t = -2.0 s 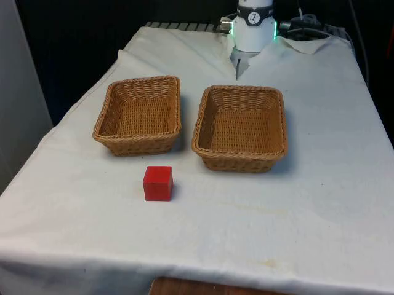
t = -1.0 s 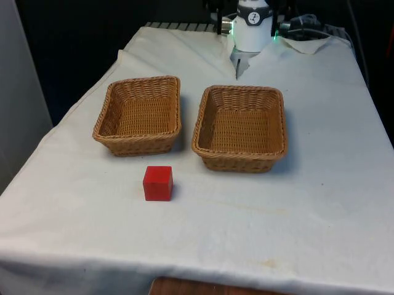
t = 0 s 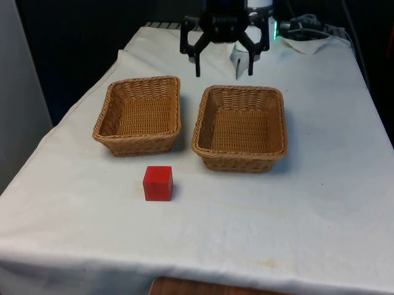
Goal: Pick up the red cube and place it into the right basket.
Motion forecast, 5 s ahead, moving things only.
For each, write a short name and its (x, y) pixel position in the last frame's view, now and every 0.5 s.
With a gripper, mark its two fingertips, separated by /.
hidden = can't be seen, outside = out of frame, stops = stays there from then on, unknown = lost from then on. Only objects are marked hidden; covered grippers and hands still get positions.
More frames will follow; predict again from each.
robot gripper: (198, 76)/(250, 75) (186, 100)/(236, 97) (175, 127)/(224, 124) (156, 145)/(204, 141) (151, 154)/(198, 149) (149, 159)/(195, 154) (141, 165)/(187, 161) (133, 171)/(180, 168) (130, 172)/(177, 168) (139, 183)/(187, 178) (144, 191)/(188, 185)

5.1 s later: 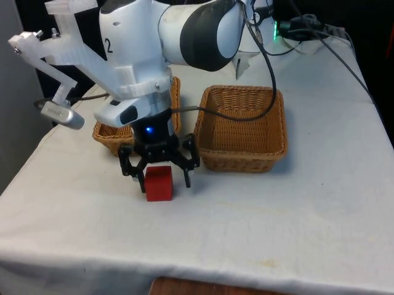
red cube: (159, 183) (157, 178) (148, 166) (133, 147) (122, 127) (118, 110) (118, 103) (117, 99) (120, 95) (137, 92) (138, 93)
robot gripper: (144, 192)/(188, 187) (143, 188)/(178, 184) (135, 177)/(164, 174) (119, 157)/(149, 154) (107, 136)/(138, 134) (103, 120)/(134, 117) (102, 112)/(134, 109) (101, 107)/(133, 105) (104, 103)/(135, 101) (121, 101)/(152, 98) (124, 103)/(153, 98)

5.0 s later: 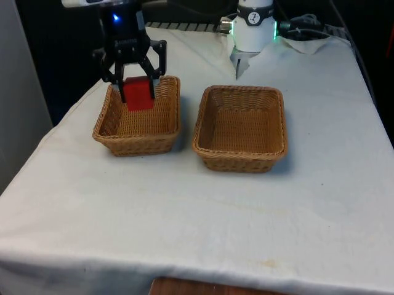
red cube: (138, 93) (129, 96) (123, 99) (128, 107) (135, 110) (143, 114) (148, 117) stops
robot gripper: (124, 103)/(153, 98) (114, 104)/(143, 102) (109, 107)/(137, 106) (114, 113)/(142, 113) (120, 115)/(150, 115) (126, 117)/(158, 117) (129, 118)/(165, 118) (125, 112)/(164, 112) (124, 96)/(164, 96) (145, 92)/(187, 90) (165, 88)/(208, 85)

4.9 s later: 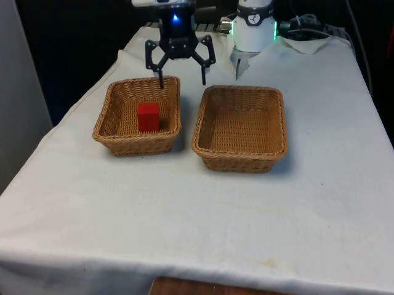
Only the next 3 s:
robot gripper: (162, 88)/(204, 85) (180, 90)/(222, 86) (182, 88)/(223, 84) stops

